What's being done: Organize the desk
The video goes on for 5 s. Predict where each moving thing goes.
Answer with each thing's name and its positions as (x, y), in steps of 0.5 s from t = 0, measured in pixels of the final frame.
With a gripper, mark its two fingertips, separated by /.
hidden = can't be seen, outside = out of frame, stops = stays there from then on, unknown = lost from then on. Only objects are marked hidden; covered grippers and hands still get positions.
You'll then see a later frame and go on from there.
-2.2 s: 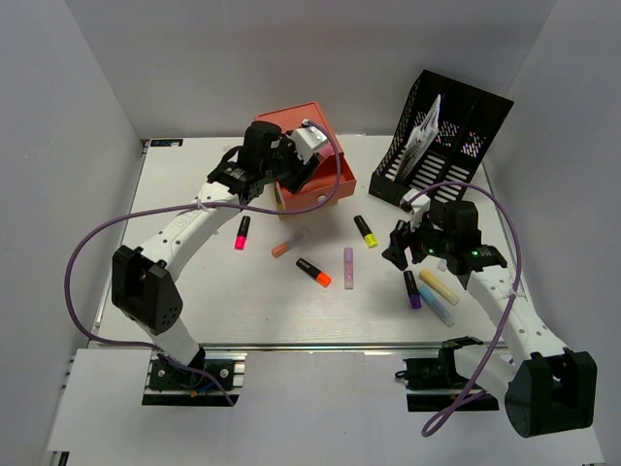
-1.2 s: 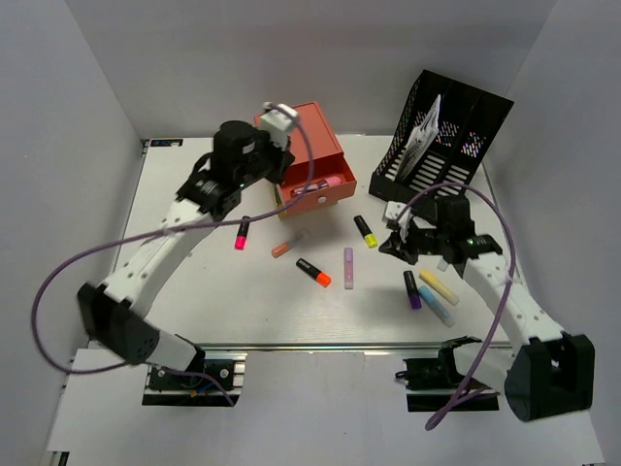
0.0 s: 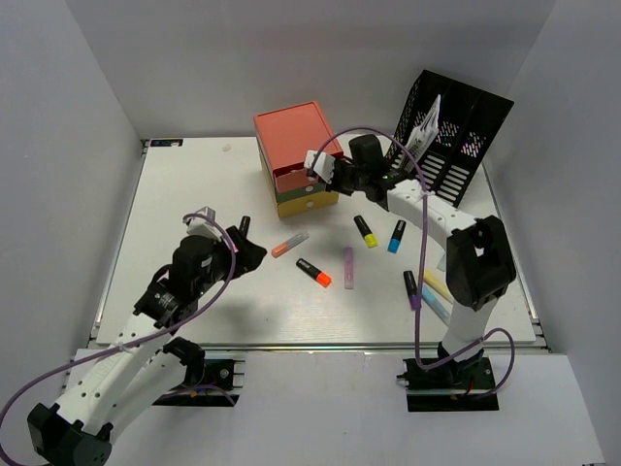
robot's left gripper: (242, 258)/(264, 250) (240, 260)/(261, 250) (233, 261)/(254, 251) (233, 261)/(254, 251) (233, 260)/(254, 250) (235, 259)/(255, 249) (236, 259)/(256, 249) (240, 254)/(263, 246) (245, 231)/(268, 228) (236, 231)/(253, 228) (238, 232)/(251, 230)
robot's right gripper: (327, 180)/(327, 180) (322, 172)/(322, 171) (313, 208)/(326, 197) (306, 195)/(317, 196) (307, 186)/(314, 188) (307, 180)/(314, 182) (308, 182)/(311, 183) (322, 201)/(325, 202) (317, 205)/(333, 208) (339, 220)/(348, 218) (347, 243)/(354, 228)

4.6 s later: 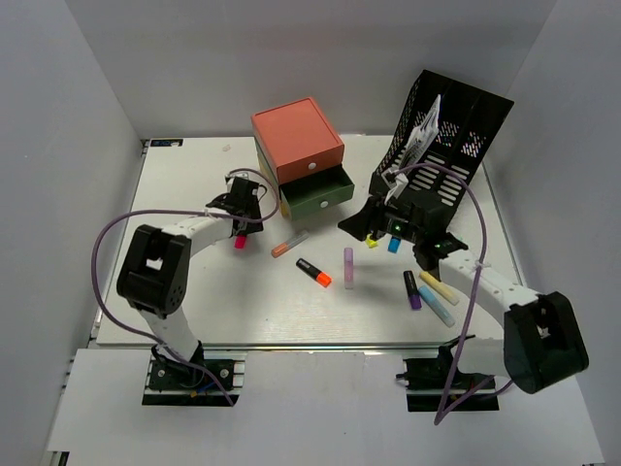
black highlighter with pink cap: (243, 233) (242, 237) (244, 227) (278, 200) (311, 182) (313, 187) (313, 193) (313, 198) stops
robot's left gripper: (237, 229)/(254, 227) (238, 233)/(248, 232) (241, 233)/(249, 233) (299, 189)/(306, 195) (312, 176)/(318, 183) (311, 162)/(323, 177) (311, 217)/(311, 217) (308, 270)/(320, 264) (313, 277)/(326, 266) (310, 282)/(324, 270) (312, 283)/(319, 277)
robot's right gripper: (338, 224)/(349, 219) (349, 243)/(355, 227) (366, 233)/(366, 233) (374, 234)/(374, 234) (383, 226)/(383, 226) (387, 227)/(390, 222) (400, 214)/(400, 214) (413, 209)/(413, 209) (415, 208)/(415, 208) (417, 207)/(417, 207) (421, 206)/(421, 206)

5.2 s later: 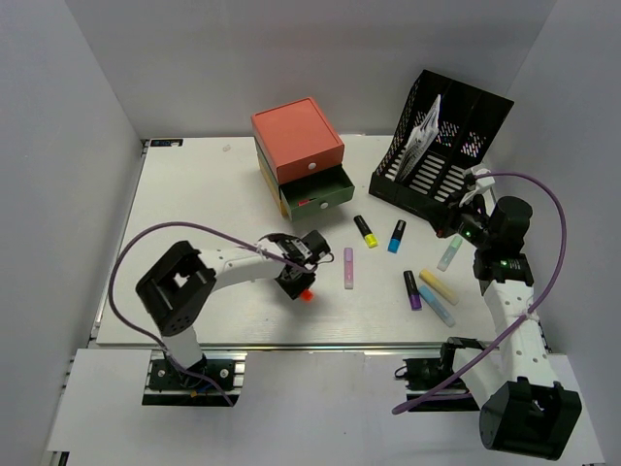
black highlighter with orange cap: (297, 286) hidden hidden hidden hidden (312, 183) (312, 183) (312, 183) (312, 183) (312, 183) hidden
black highlighter with blue cap: (397, 236) (397, 236) (397, 236) (397, 236) (397, 236) (397, 236) (397, 236) (397, 235) (395, 228) (371, 201) hidden
robot's left gripper: (299, 294)/(305, 288) (302, 227)/(312, 229) (321, 191)/(325, 199) (310, 165)/(314, 173) (305, 179)/(311, 191) (306, 166)/(312, 172) (231, 220)/(259, 223) (224, 232)/(252, 234) stops
robot's right gripper: (421, 207)/(421, 207) (422, 206)/(422, 206) (424, 206)/(424, 206) (423, 207)/(423, 207) (417, 210)/(426, 206) (409, 213)/(421, 209) (387, 224)/(402, 221) (392, 239)/(407, 238) (395, 239)/(403, 238) (370, 208)/(374, 200) (332, 182)/(331, 173)

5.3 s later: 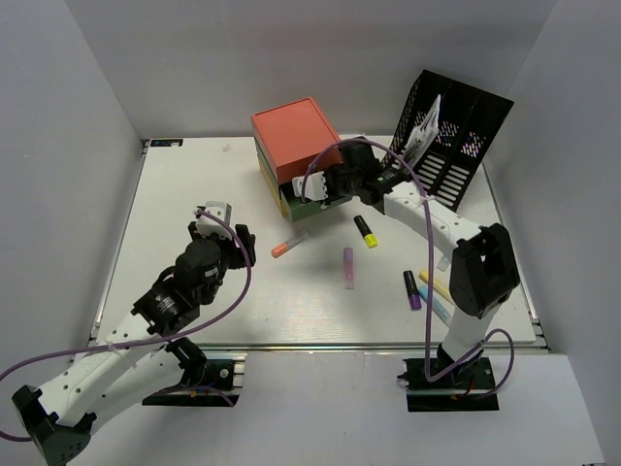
black highlighter with yellow cap: (366, 231) (366, 231) (366, 231) (366, 231) (367, 229) (370, 220) (375, 199) hidden hidden (321, 198) (321, 198)
robot's right gripper: (325, 183)/(324, 174) (325, 172)/(326, 168) (360, 212)/(373, 202) (364, 237)/(378, 229) (364, 235)/(376, 228) (371, 237)/(377, 232) (378, 207)/(384, 200) (339, 191)/(338, 181) (329, 192)/(326, 176) (352, 166)/(352, 166) (398, 254)/(409, 246)

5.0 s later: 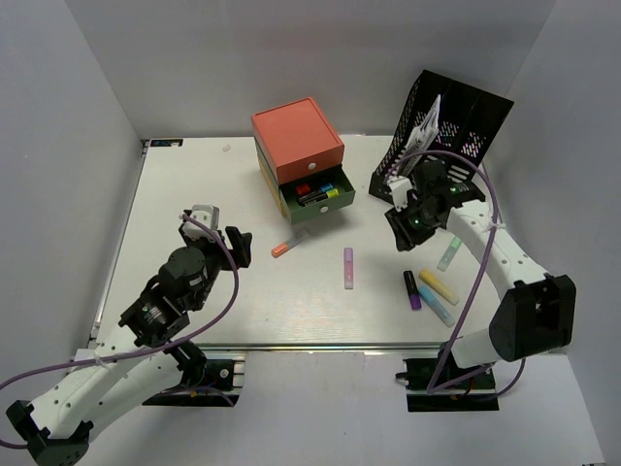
green drawer: (317, 195) (317, 195) (317, 195) (317, 195) (317, 195) (317, 195) (317, 195) (317, 195) (315, 192) (310, 184) (310, 183)
black highlighter with purple cap: (412, 290) (412, 290) (412, 290) (406, 266) (377, 212) hidden hidden hidden hidden hidden hidden
robot's right gripper: (398, 249)/(406, 243) (403, 292)/(417, 282) (403, 287)/(416, 278) (407, 282)/(413, 278) (368, 201)/(371, 194) (313, 180)/(313, 170) (306, 196)/(304, 180) (318, 206)/(318, 206) (328, 202)/(328, 202) (322, 178)/(322, 178) (325, 186)/(325, 186)

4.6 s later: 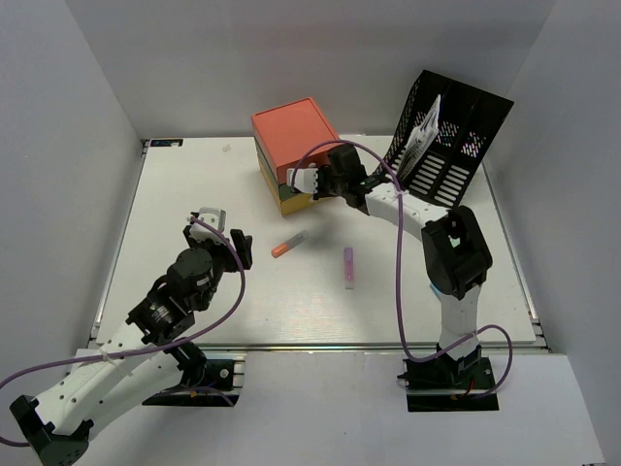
robot's left gripper: (222, 233)/(250, 236) (222, 233)/(250, 236) (223, 233)/(250, 236) (223, 233)/(251, 236) (225, 234)/(253, 237) (225, 234)/(253, 237) (227, 234)/(255, 238) (253, 241)/(279, 251) (272, 253)/(289, 263) (288, 237)/(303, 251) (283, 240)/(294, 251)
robot's right gripper: (322, 178)/(322, 178) (327, 190)/(327, 190) (317, 217)/(327, 210) (309, 207)/(320, 206) (308, 203)/(317, 206) (306, 198)/(312, 201) (311, 202)/(314, 203) (318, 211)/(327, 214) (328, 220)/(328, 220) (347, 244)/(347, 234) (361, 257)/(362, 245)

